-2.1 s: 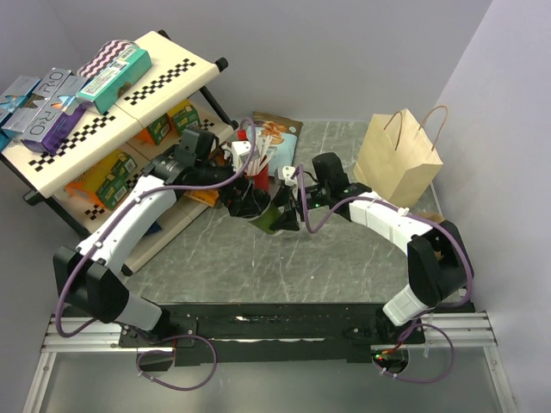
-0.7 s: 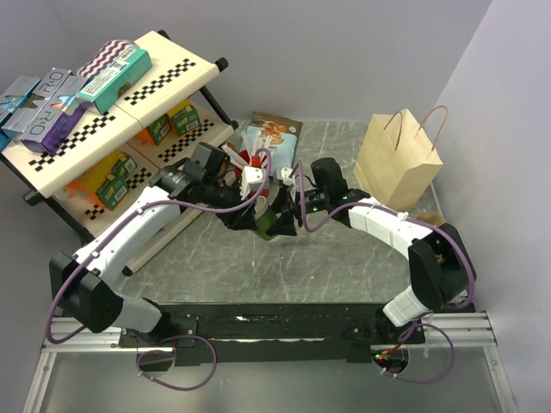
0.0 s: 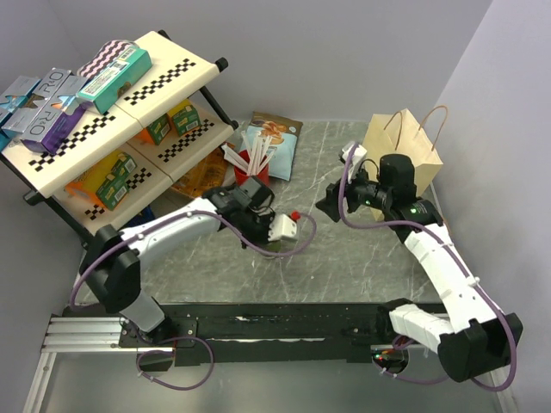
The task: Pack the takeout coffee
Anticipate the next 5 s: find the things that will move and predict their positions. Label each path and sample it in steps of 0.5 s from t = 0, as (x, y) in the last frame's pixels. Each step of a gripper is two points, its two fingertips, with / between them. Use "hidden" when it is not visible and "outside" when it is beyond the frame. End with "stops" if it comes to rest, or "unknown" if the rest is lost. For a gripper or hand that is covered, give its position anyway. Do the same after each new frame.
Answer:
red cup of white straws: (251, 166) (252, 171) (255, 177) (255, 175) (255, 174) stops
robot's left gripper: (265, 245)/(265, 246) (274, 233)/(270, 257) (254, 187)/(261, 196) (248, 222)/(248, 222) (258, 230)/(258, 230) (262, 229)/(262, 229) (239, 199)/(256, 217) (227, 191)/(233, 217) (232, 201)/(231, 226) (233, 201)/(232, 224) (232, 205)/(231, 221)
robot's right gripper: (317, 203)/(336, 183) (331, 211)/(353, 198) (330, 209)/(339, 204) (296, 239)/(296, 239) (286, 240)/(286, 240) (287, 241)/(287, 241) (310, 230)/(311, 230) (325, 221)/(327, 219) stops

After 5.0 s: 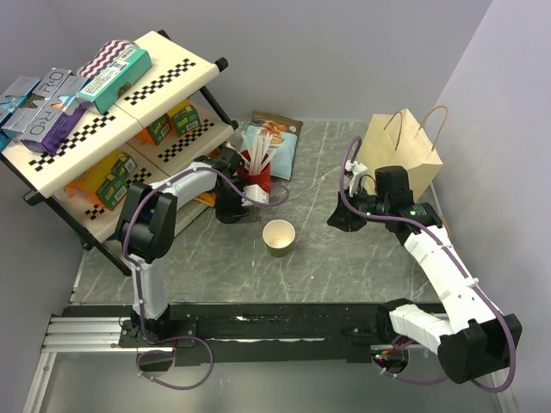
robot's left gripper: (232, 205)/(231, 221) (229, 223)/(229, 231) (226, 206)/(229, 232) (224, 202)/(222, 228) (230, 202)/(227, 227) (231, 206)/(229, 228) (226, 216)/(226, 233) (230, 208)/(229, 236) (230, 202)/(229, 227) (232, 201)/(232, 224) (229, 208)/(230, 228)

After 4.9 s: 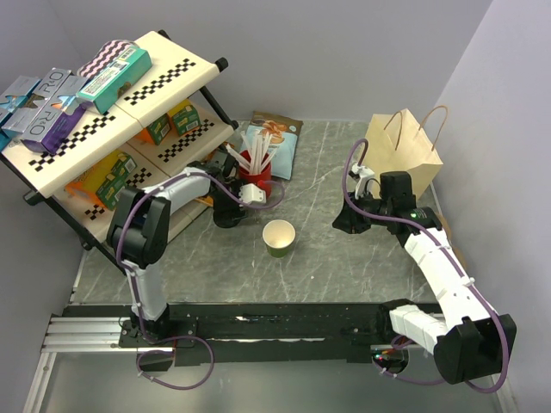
black cup lid: (226, 216) (223, 214) (222, 213) (224, 212) (225, 216) (227, 230) (230, 241) (230, 241) (232, 238) (240, 232) (272, 233)
robot's left gripper: (232, 204)/(232, 224) (241, 209)/(242, 227) (226, 198)/(228, 225) (225, 199)/(226, 224) (226, 198)/(228, 222) (228, 224)/(230, 248) (230, 221)/(234, 246) (231, 226)/(235, 251) (232, 226)/(237, 248) (240, 219)/(244, 242) (274, 218)/(273, 244)

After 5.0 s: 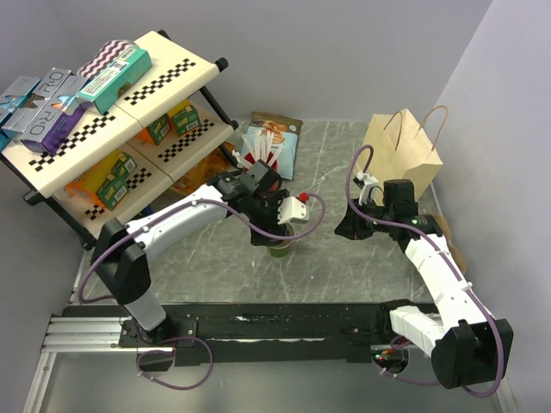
black cup lid: (272, 233) (281, 234) stops
robot's left gripper: (274, 218)/(273, 244) (282, 222)/(280, 248) (285, 221)/(283, 247) (291, 222)/(288, 247) (293, 219)/(290, 245) (290, 223)/(287, 248) stops

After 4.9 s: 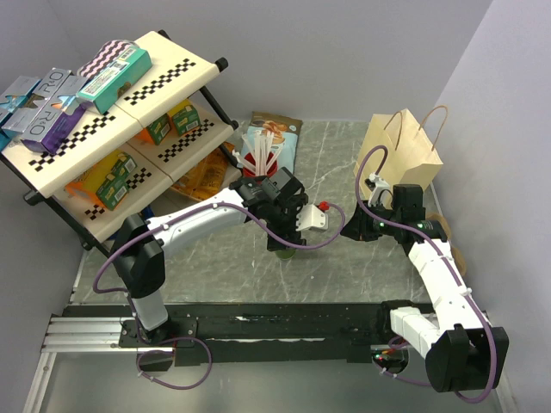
robot's left gripper: (290, 220)/(287, 250) (287, 219)/(287, 248) (288, 218)/(288, 247) (289, 218)/(290, 247) (290, 219)/(292, 248) (290, 219)/(293, 247) (288, 219)/(292, 247) (288, 219)/(292, 247) (285, 217)/(290, 244) (258, 209)/(275, 226) (268, 228)/(279, 234)
robot's right gripper: (341, 231)/(344, 231) (341, 232)/(344, 231) (341, 232)/(344, 232) (341, 232)/(344, 231) (328, 224)/(335, 226) (309, 228)/(321, 232) (297, 229)/(309, 234) (296, 232)/(310, 239) (297, 233)/(312, 238) (295, 231)/(310, 235) (293, 228)/(309, 231)

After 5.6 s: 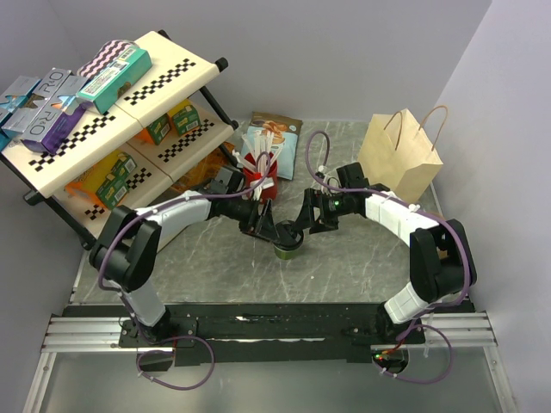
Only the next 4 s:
green paper cup: (288, 241) (288, 241) (288, 241) (288, 241) (289, 241) (290, 241) (291, 241) (294, 240) (299, 234)
black cup lid: (288, 235) (288, 236) (288, 236) (288, 236) (289, 235) (290, 235) (291, 234) (295, 235) (300, 228)
robot's left gripper: (270, 240)/(280, 241) (271, 242)/(279, 242) (272, 243)/(279, 242) (272, 246)/(279, 244) (273, 248)/(279, 245) (275, 249)/(281, 245) (276, 250)/(282, 246) (279, 248)/(287, 247) (280, 228)/(295, 232)

